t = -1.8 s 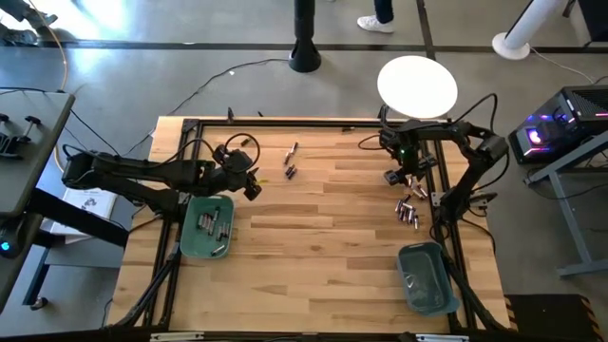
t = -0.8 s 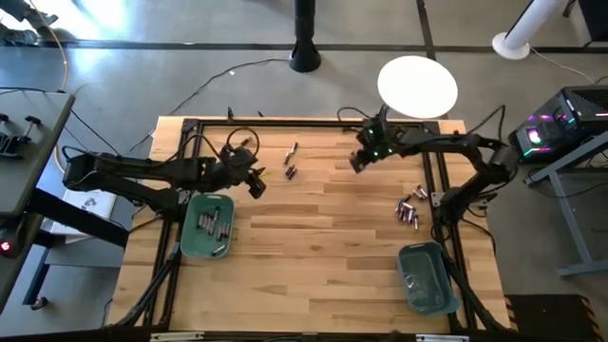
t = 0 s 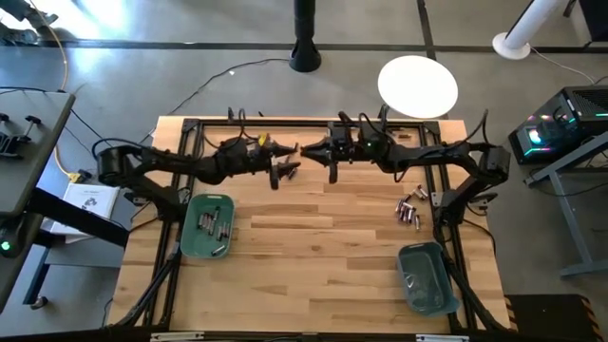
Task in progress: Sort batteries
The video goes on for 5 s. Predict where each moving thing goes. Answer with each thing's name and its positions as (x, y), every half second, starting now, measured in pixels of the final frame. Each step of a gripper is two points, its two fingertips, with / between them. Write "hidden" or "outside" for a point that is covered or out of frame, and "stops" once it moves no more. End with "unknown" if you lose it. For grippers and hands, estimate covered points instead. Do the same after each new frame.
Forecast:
small cylindrical battery: (301, 150) (301, 153) (301, 155) (301, 157) (302, 157) (299, 162) hidden hidden hidden hidden hidden
robot's left gripper: (298, 151)/(301, 164) (304, 151)/(305, 164) (304, 154)/(304, 161) (304, 157)/(304, 158) (304, 157)/(304, 159) (298, 165)/(299, 166) (228, 201)/(228, 202) (210, 237)/(211, 238) (208, 243)/(210, 243) (206, 244)/(211, 244) (214, 241)/(223, 243)
robot's right gripper: (301, 153)/(301, 152) (300, 157)/(300, 156) (300, 157)/(300, 156) (300, 158)/(300, 156) (300, 161)/(300, 153) (307, 144)/(308, 133) (305, 143)/(307, 131) (303, 146)/(304, 134) (304, 151)/(305, 139) (312, 156)/(313, 144) (317, 153)/(318, 141)

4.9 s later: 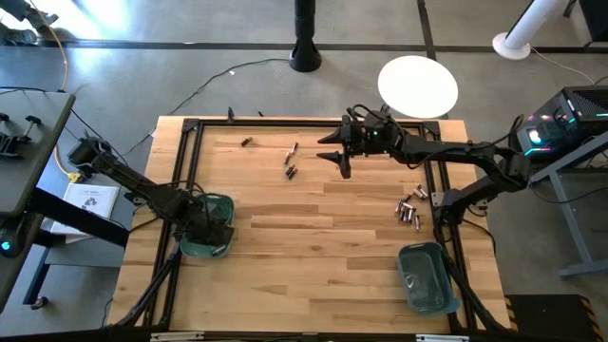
small cylindrical battery: (408, 207) (408, 207) (408, 207) (408, 207) (408, 207) (408, 207) (408, 207) (408, 207) (338, 166) (321, 162) (308, 161)
small cylindrical battery: (399, 205) (399, 205) (399, 205) (399, 205) (399, 205) (394, 204) (388, 202) (375, 199) (355, 194) (339, 189) (326, 185)
small cylindrical battery: (416, 222) (416, 222) (416, 222) (416, 222) (416, 222) (418, 223) (420, 223) (424, 224) (428, 225) stops
robot's left gripper: (209, 244)/(218, 245) (242, 201)/(248, 205) (266, 164)/(273, 171) (287, 147)/(293, 154) (285, 136)/(290, 143) (285, 137)/(291, 144) (289, 141)/(294, 148) (290, 142)/(295, 149) (294, 148)/(298, 155) (300, 159)/(303, 170) (307, 159)/(309, 170)
robot's right gripper: (317, 154)/(318, 142) (322, 156)/(323, 145) (347, 154)/(352, 145) (370, 159)/(379, 151) (391, 187)/(404, 180) (404, 214)/(415, 205) (406, 210)/(411, 205) (403, 208)/(405, 206) (368, 181)/(368, 180) (318, 159)/(318, 158) (304, 165)/(304, 164)

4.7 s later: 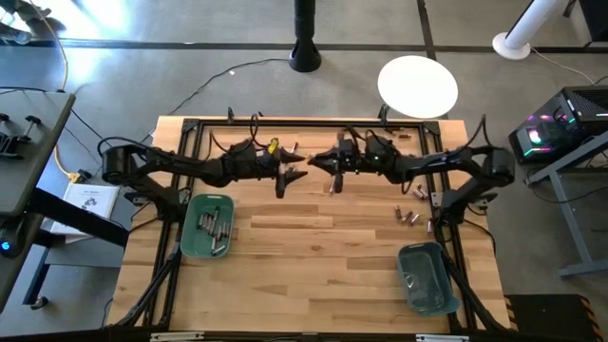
small cylindrical battery: (310, 159) (306, 162) (303, 166) (299, 169) hidden hidden hidden hidden hidden hidden hidden
small cylindrical battery: (333, 187) (322, 184) (312, 181) (302, 178) stops
robot's left gripper: (305, 159)/(307, 172) (307, 159)/(308, 168) (308, 164)/(308, 166) (299, 171)/(299, 173) (238, 190)/(239, 192) (205, 224)/(207, 225) (207, 226)/(209, 227) (214, 227)/(216, 228) (213, 232)/(216, 233) (211, 230)/(220, 233) (223, 208)/(231, 212)
robot's right gripper: (309, 162)/(309, 161) (304, 165)/(304, 164) (304, 168)/(305, 163) (308, 156)/(310, 144) (310, 155)/(312, 141) (310, 155)/(313, 141) (310, 157)/(313, 143) (310, 157)/(313, 143) (310, 157)/(313, 143) (310, 157)/(313, 144) (329, 152)/(331, 139)

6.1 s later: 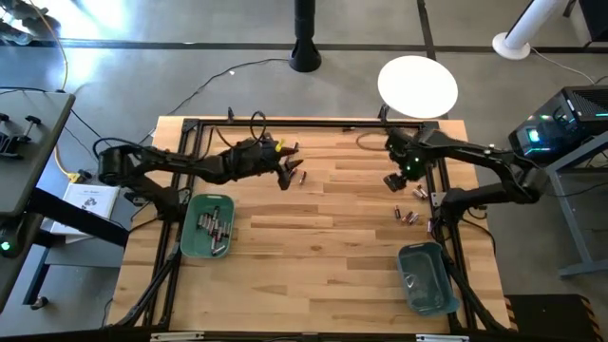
small cylindrical battery: (417, 194) (417, 194) (417, 194) (411, 194) (403, 194) hidden (321, 162) (319, 163) (316, 164) (314, 166) (304, 173)
small cylindrical battery: (422, 191) (422, 191) (422, 191) hidden hidden hidden (372, 131) stops
robot's left gripper: (299, 151)/(303, 160) (301, 155)/(305, 164) (302, 158)/(305, 167) (302, 158)/(306, 167) (302, 158)/(306, 167) (302, 158)/(305, 167) (301, 161)/(305, 169) (310, 163)/(312, 174) (322, 162)/(322, 172) (322, 170)/(322, 172) (312, 173)/(313, 175)
robot's right gripper: (398, 189)/(409, 183) (416, 199)/(426, 189) (417, 203)/(425, 191) (416, 202)/(420, 196) (409, 201)/(412, 197) (372, 185)/(373, 183) (331, 172)/(331, 170) (314, 157)/(314, 156) (307, 165)/(307, 163) (306, 169)/(306, 164) (315, 149)/(316, 136)

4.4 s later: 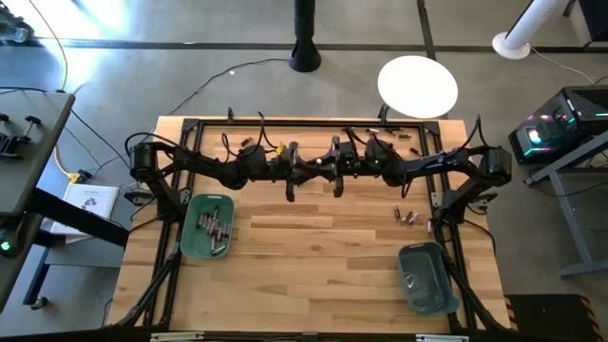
small cylindrical battery: (313, 164) (317, 170) (249, 182) hidden hidden hidden (220, 222) stops
small cylindrical battery: (372, 131) (372, 131) (372, 131) (372, 131) hidden hidden (372, 131) hidden hidden hidden (329, 145)
blue-grey plastic bin: (427, 278) (427, 278) (427, 278) (427, 278) (427, 278) (427, 278) (426, 275) (422, 275) (416, 282) stops
robot's left gripper: (322, 169)/(322, 171) (319, 173)/(319, 175) (245, 188)/(247, 190) (213, 238)/(215, 239) (211, 231)/(215, 233) (222, 216)/(227, 219) (258, 155)/(263, 161) (262, 154)/(266, 161) (262, 155)/(267, 161) (263, 157)/(267, 163) (263, 161)/(268, 167)
robot's right gripper: (306, 168)/(306, 165) (312, 156)/(313, 144) (317, 147)/(319, 133) (316, 148)/(319, 134) (318, 151)/(320, 138) (358, 152)/(366, 144) (368, 133)/(378, 127) (362, 140)/(371, 133) (362, 150)/(366, 146) (365, 144)/(366, 143) (328, 151)/(329, 150)

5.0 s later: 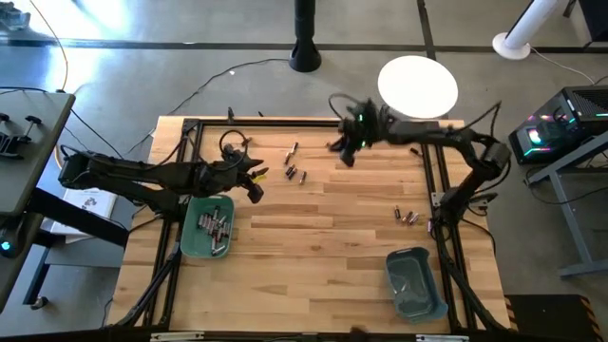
small cylindrical battery: (329, 145) (296, 176) (293, 179) (293, 175) (291, 173) (291, 172) (292, 172) (293, 172) (282, 178) hidden hidden
robot's left gripper: (263, 161)/(268, 167) (287, 162)/(291, 174) (294, 169)/(296, 183) (294, 166)/(296, 180) (295, 166)/(297, 177) (296, 171)/(296, 174) (297, 170)/(297, 177) (298, 172)/(298, 174) (291, 176)/(291, 178) (220, 217)/(221, 219) (210, 233)/(212, 235)
robot's right gripper: (328, 151)/(329, 150) (296, 179)/(296, 178) (295, 181)/(295, 179) (298, 175)/(298, 174) (294, 176)/(294, 175) (294, 175)/(294, 174) (294, 175)/(294, 173) (294, 176)/(294, 173) (303, 168)/(305, 156) stops

